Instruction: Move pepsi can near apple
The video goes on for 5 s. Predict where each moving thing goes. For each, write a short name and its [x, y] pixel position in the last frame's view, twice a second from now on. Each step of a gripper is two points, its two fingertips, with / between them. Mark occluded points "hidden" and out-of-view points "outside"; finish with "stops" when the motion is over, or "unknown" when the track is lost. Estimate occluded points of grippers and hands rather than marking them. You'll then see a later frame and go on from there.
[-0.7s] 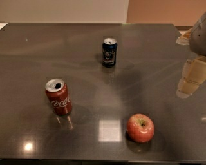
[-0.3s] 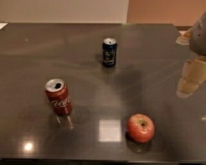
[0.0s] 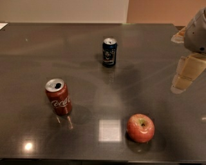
robot gripper: [175, 91]/[173, 40] [161, 84]/[161, 38] [146, 77]/[149, 37] [134, 72]/[140, 36] [125, 68]/[133, 36] [118, 66]/[128, 36] [111, 63]/[123, 36] [109, 60]/[118, 40] [107, 57]/[114, 44] [106, 54]/[111, 46] [108, 54]/[113, 45]

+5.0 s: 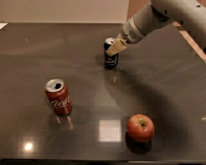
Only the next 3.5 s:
blue pepsi can: [111, 53] [119, 54] [126, 59] [131, 68] [135, 78] [136, 87] [135, 93] [135, 96]
robot gripper: [108, 54]/[113, 45] [116, 56]/[120, 47] [124, 62]/[127, 51] [131, 71]/[133, 57] [135, 82]/[136, 65] [136, 91]/[136, 73] [136, 99]/[136, 80] [135, 101]/[135, 83]

